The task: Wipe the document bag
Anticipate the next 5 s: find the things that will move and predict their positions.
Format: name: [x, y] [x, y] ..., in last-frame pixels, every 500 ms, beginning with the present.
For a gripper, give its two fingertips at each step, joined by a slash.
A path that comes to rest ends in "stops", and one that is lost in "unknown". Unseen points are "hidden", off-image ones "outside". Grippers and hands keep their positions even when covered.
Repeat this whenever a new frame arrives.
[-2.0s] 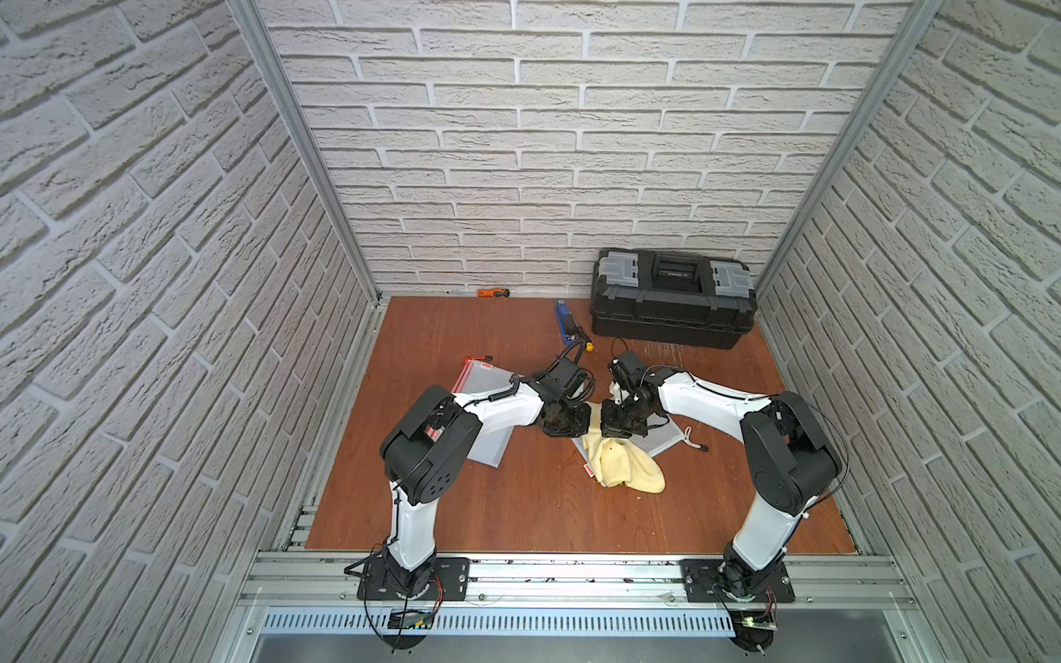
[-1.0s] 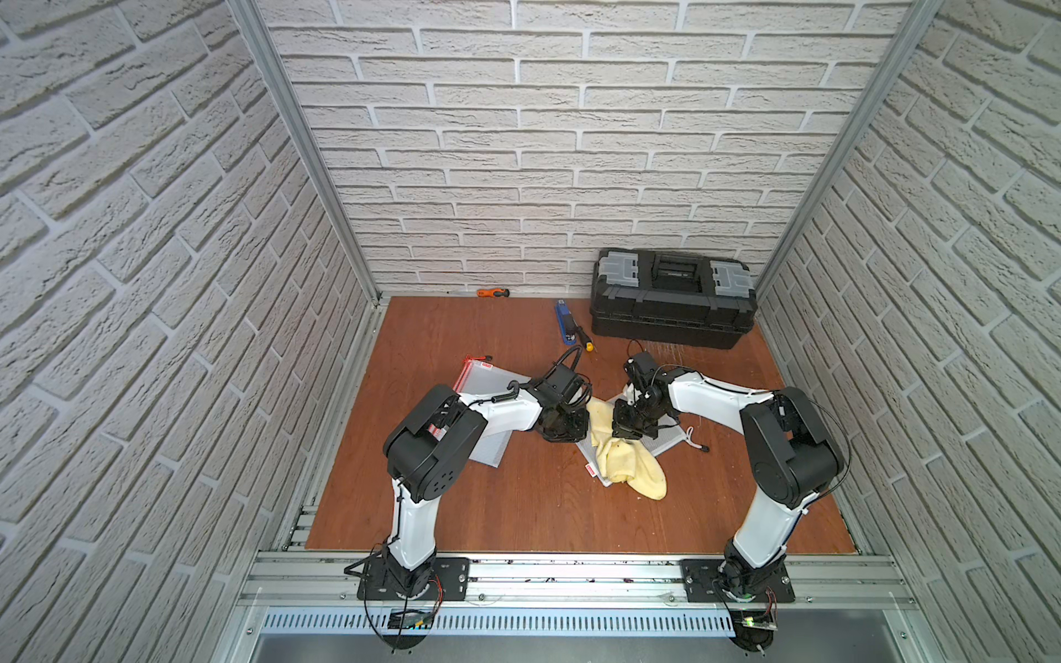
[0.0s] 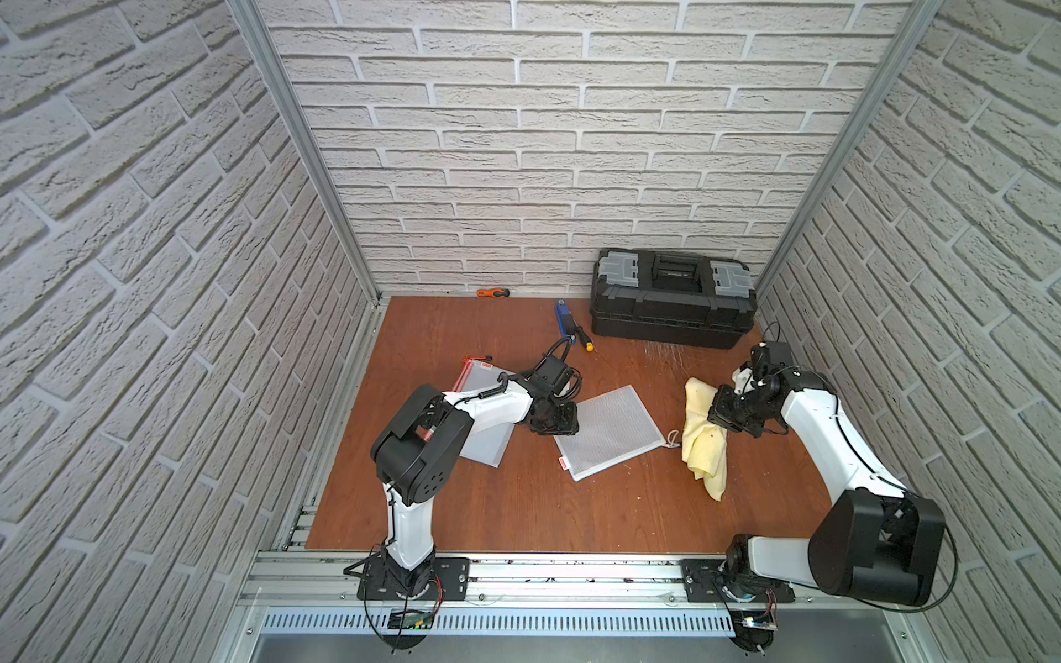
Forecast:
yellow cloth: [705, 438] [698, 454] [690, 463] [678, 467] [670, 468] [664, 466] [663, 466] [656, 432] [656, 431] [655, 437] [653, 440]
grey document bag with white zipper: [610, 431] [609, 431] [609, 431] [614, 430] [617, 428] [617, 423] [617, 421] [572, 383] [464, 347] [421, 369] [398, 399]
robot's left gripper: [561, 430]/[578, 429] [542, 434]/[578, 434] [557, 449]/[588, 442] [571, 449]/[591, 443] [580, 447]/[589, 444] [587, 444]/[610, 436] [601, 443]/[604, 441] [576, 404]/[576, 404] [460, 343]/[461, 343] [411, 396]/[411, 396] [359, 427]/[393, 394]
robot's right gripper: [711, 420]/[711, 420] [701, 443]/[701, 443] [684, 443]/[685, 443] [663, 446]/[664, 446] [654, 446]/[655, 447] [649, 445]/[649, 445] [648, 445]/[649, 445] [652, 419]/[653, 419] [655, 410]/[655, 411] [654, 418]/[654, 419] [650, 420]/[651, 420]

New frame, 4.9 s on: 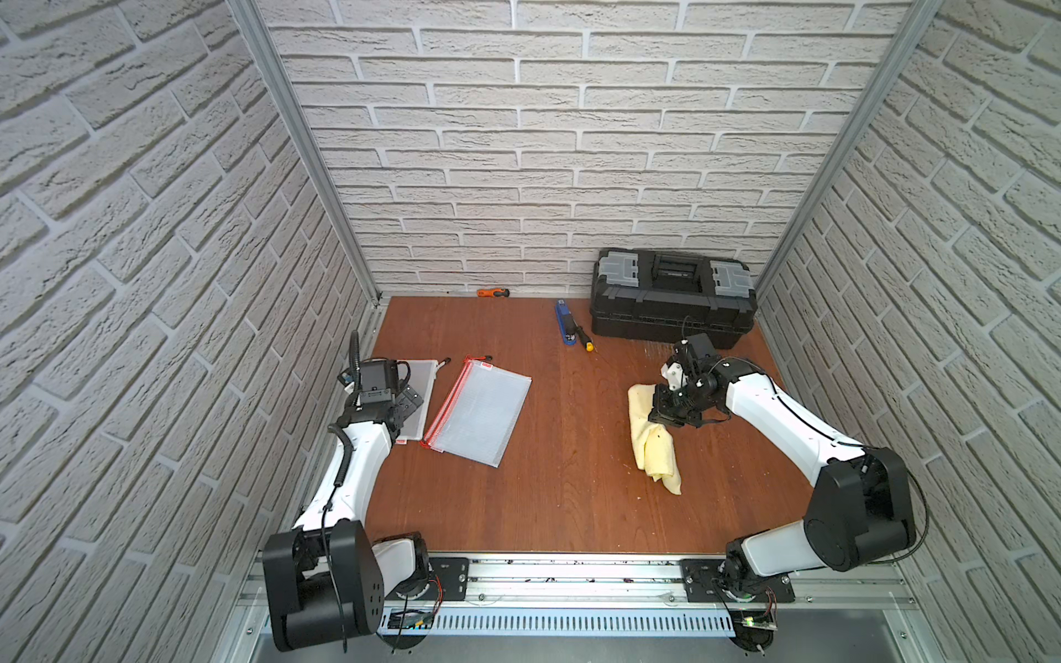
grey document bag with red zipper: [481, 411] [481, 411] [481, 411] [481, 411] [484, 411] [491, 410] stops
robot's left gripper: [370, 429]/[402, 398] [397, 382]/[422, 366] [456, 383]/[476, 376] [450, 394]/[471, 390] [454, 400]/[470, 397] [464, 401]/[466, 401] [476, 400]/[477, 400] [534, 398]/[535, 399] [472, 396]/[502, 392] [473, 402]/[495, 399] [465, 402]/[495, 400]

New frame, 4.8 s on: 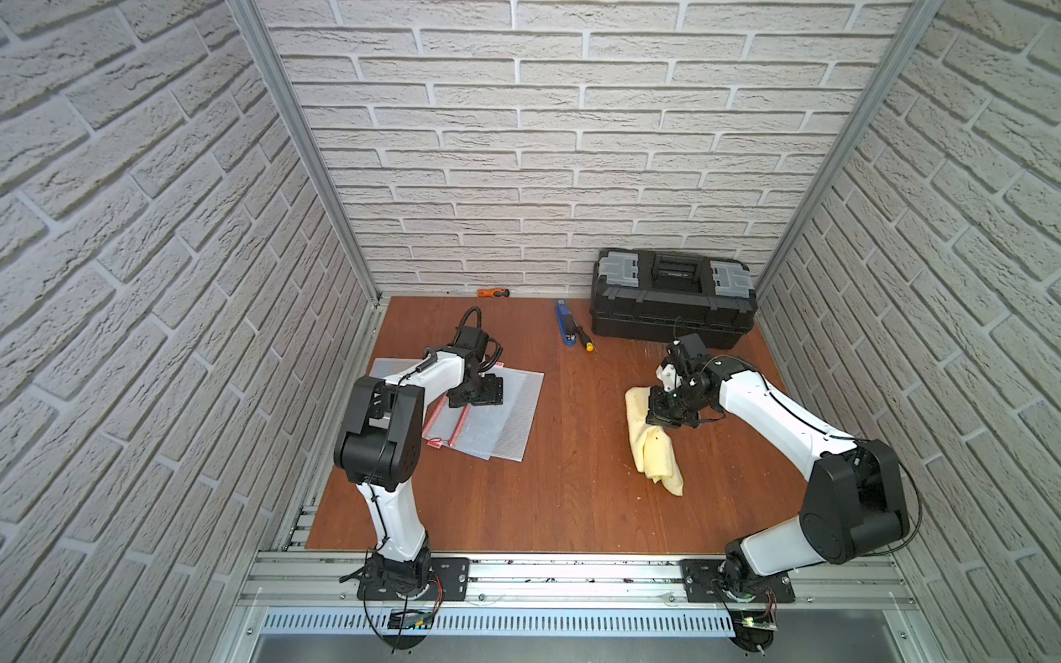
grey document bag with red zipper: [499, 411] [497, 411] [506, 409] [549, 423] [603, 438] [611, 440] stops
stack of document bags with red zippers: [474, 406] [474, 406] [481, 403] [497, 404] [509, 403] stops
robot's left gripper: [467, 403]/[498, 400] [463, 403]/[491, 402] [480, 397]/[480, 397] [534, 393]/[535, 394] [589, 420]/[590, 420] [566, 407]/[603, 414] [530, 333]/[541, 323] [552, 318]/[569, 309] [495, 302]/[532, 306] [551, 387]/[564, 391] [576, 433]/[576, 434]
robot's right gripper: [648, 421]/[649, 422] [647, 422]/[648, 422] [649, 423]/[649, 423] [655, 420]/[656, 420] [663, 416]/[664, 416] [641, 421]/[642, 421] [635, 418]/[635, 418] [635, 415]/[636, 416] [638, 412]/[638, 412] [637, 419]/[638, 419] [620, 432]/[621, 432]

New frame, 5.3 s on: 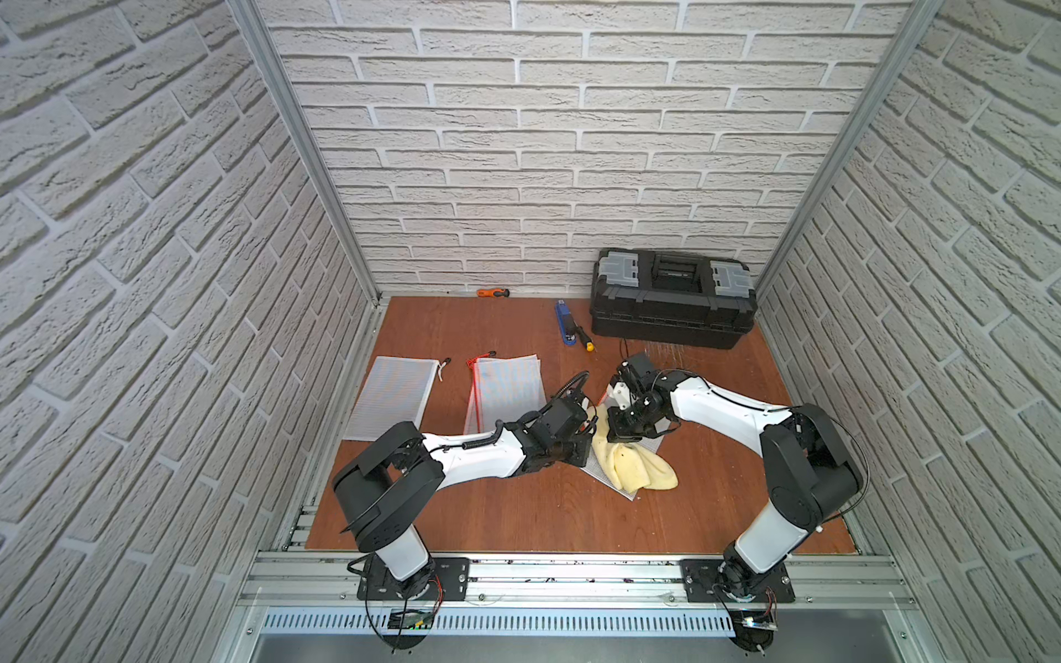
yellow cloth: [628, 457] [623, 457] [623, 457] [622, 459] [612, 460] [633, 430] [622, 435] [611, 449] [615, 464] [619, 474] [620, 464]
robot's left gripper: [585, 444]/[585, 445] [573, 462]/[573, 462] stops
robot's right gripper: [611, 439]/[611, 439] [605, 441]/[606, 441] [604, 439]/[605, 439] [603, 444]/[603, 444] [584, 451]/[585, 451] [620, 415]/[621, 415] [617, 415]/[617, 415] [597, 419]/[598, 419] [636, 396]/[637, 396] [599, 462]/[600, 462] [641, 433]/[642, 434]

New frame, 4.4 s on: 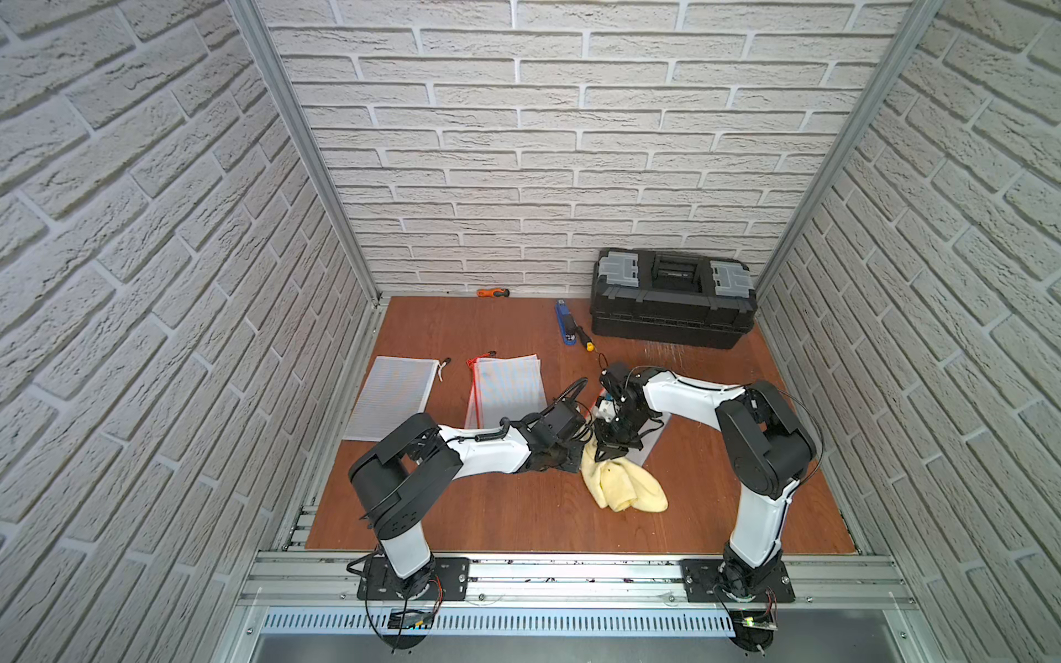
yellow cloth: [618, 476] [620, 465] [621, 455] [642, 431] [641, 424] [620, 422] [650, 425] [658, 447] [669, 458] [656, 459] [641, 461]
robot's left gripper: [573, 457]/[574, 457] [575, 458]/[576, 458] [576, 458]/[576, 458] [576, 458]/[577, 458] [576, 458]/[577, 458] [576, 458]/[577, 458] [576, 458]/[577, 458] [580, 457]/[580, 457] [580, 457]/[580, 457] [564, 433]/[592, 441] [566, 396]/[587, 401]
robot's right gripper: [599, 460]/[600, 460] [634, 436]/[634, 436] [623, 431]/[623, 431] [606, 419]/[606, 420] [637, 405]/[638, 405] [592, 411]/[593, 411] [654, 406]/[654, 407] [607, 443]/[607, 443] [669, 439]/[670, 439] [632, 443]/[632, 444] [627, 444]/[627, 445]

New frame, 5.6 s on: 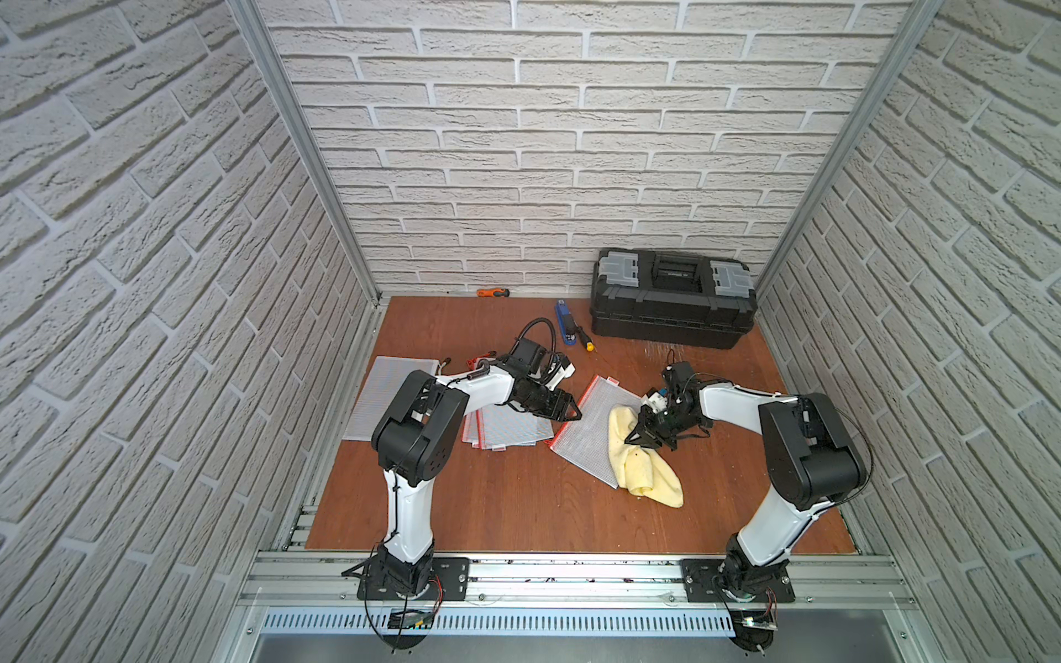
yellow cloth: [640, 462] [642, 464] [643, 463] [644, 438] [667, 421] [676, 427] [682, 423] [630, 412] [582, 416] [591, 423] [606, 424]
grey document bag with red zipper: [603, 431] [605, 432] [605, 434] [588, 401] [569, 344] [601, 380] [598, 406] [597, 412] [597, 413] [599, 418] [604, 420]
robot's left gripper: [565, 415]/[581, 418] [570, 424]/[583, 428] [580, 436]/[580, 436] [561, 401]/[561, 401] [532, 366]/[532, 366] [586, 393]/[587, 396] [588, 407]/[614, 440] [552, 405]/[553, 405] [542, 405]/[543, 405] [546, 409]/[546, 409] [553, 411]/[553, 411]
robot's right gripper: [627, 444]/[627, 445] [628, 445]/[629, 445] [629, 445]/[629, 446] [642, 405]/[643, 405] [665, 403]/[666, 403] [680, 407]/[680, 407] [687, 407]/[688, 408] [618, 394]/[619, 394] [574, 397]/[574, 397] [571, 417]/[571, 417] [587, 416]/[587, 416]

